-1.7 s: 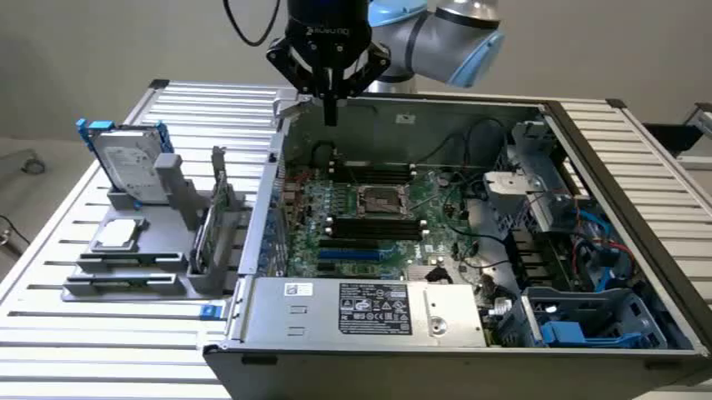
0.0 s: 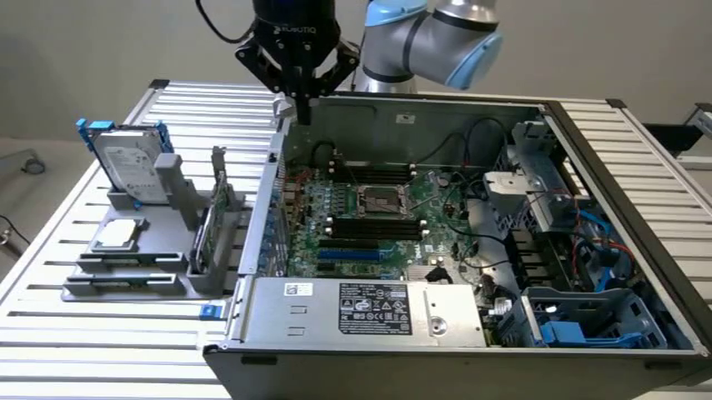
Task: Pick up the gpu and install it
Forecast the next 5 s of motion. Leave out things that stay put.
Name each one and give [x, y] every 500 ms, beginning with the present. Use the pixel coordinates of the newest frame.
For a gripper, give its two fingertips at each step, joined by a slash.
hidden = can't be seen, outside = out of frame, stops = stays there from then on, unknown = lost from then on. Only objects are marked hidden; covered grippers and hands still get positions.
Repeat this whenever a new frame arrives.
gripper: [305, 120]/[305, 120] [286, 120]/[286, 120] [267, 121]/[267, 121] [247, 123]/[247, 123] [228, 124]/[227, 124] [213, 126]/[212, 126] [204, 128]/[204, 128] [198, 131]/[197, 131] [192, 134]/[191, 134] [183, 137]/[183, 137] [183, 137]/[183, 137]

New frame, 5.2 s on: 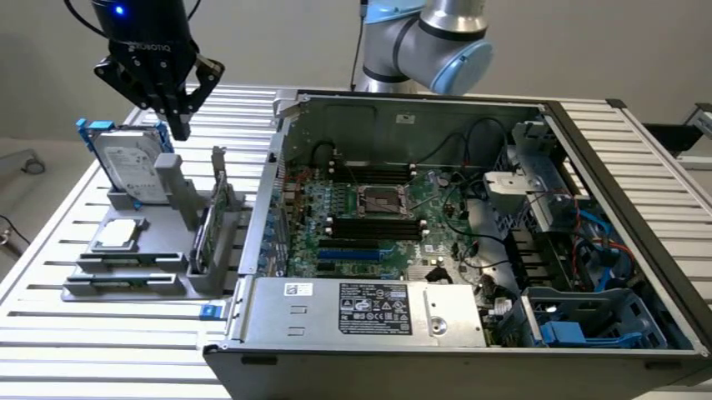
gripper: [183, 137]/[183, 137] [183, 137]/[183, 137] [187, 137]/[179, 137] [194, 137]/[172, 136] [195, 146]/[173, 145] [198, 154]/[176, 153] [200, 162]/[178, 161] [203, 169]/[181, 168] [205, 174]/[184, 174] [207, 179]/[186, 179] [208, 184]/[188, 184]

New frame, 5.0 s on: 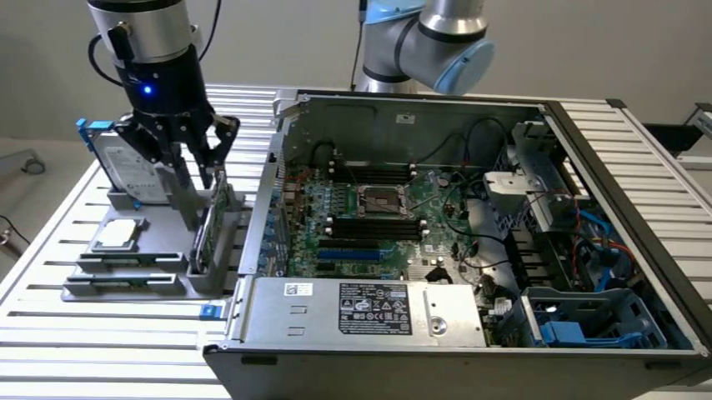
gripper: [208, 184]/[188, 184] [210, 189]/[190, 189] [212, 194]/[191, 193] [213, 198]/[193, 198] [215, 203]/[195, 202] [215, 204]/[195, 204] [215, 206]/[196, 206] [216, 209]/[197, 209] stops

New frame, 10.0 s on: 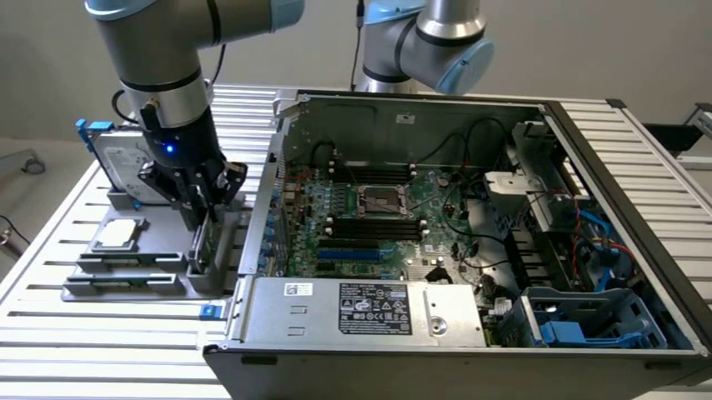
green graphics card: [208, 229] [208, 229] [208, 229] [204, 221] [201, 213] [197, 205] [193, 197] [189, 185] [184, 171] [181, 158] [188, 149]
gripper: [215, 217]/[203, 217] [215, 217]/[203, 217] [215, 217]/[203, 217] [214, 213]/[202, 213] [210, 203]/[198, 203] [206, 192]/[194, 192] [202, 180]/[189, 180] [197, 167]/[184, 166] [192, 153]/[178, 152] [187, 138]/[173, 137] [183, 122]/[168, 121]

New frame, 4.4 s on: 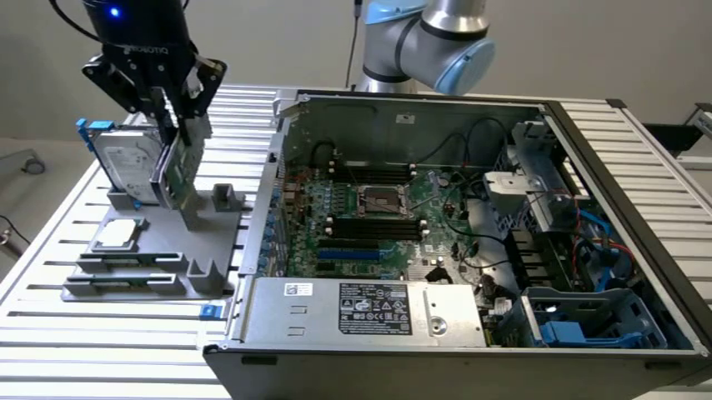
green graphics card: [180, 160] [187, 151] [193, 142] [200, 134] [209, 126] [230, 126] [251, 126] [271, 129] [291, 132] [314, 139] [336, 146]
gripper: [188, 141]/[174, 140] [184, 125]/[169, 124] [184, 109]/[169, 109] [197, 104]/[182, 103] [217, 103]/[202, 102] [238, 102]/[223, 101] [260, 102]/[244, 102] [281, 103]/[265, 102] [302, 106]/[287, 106] [323, 114]/[308, 113] [343, 120]/[329, 119]

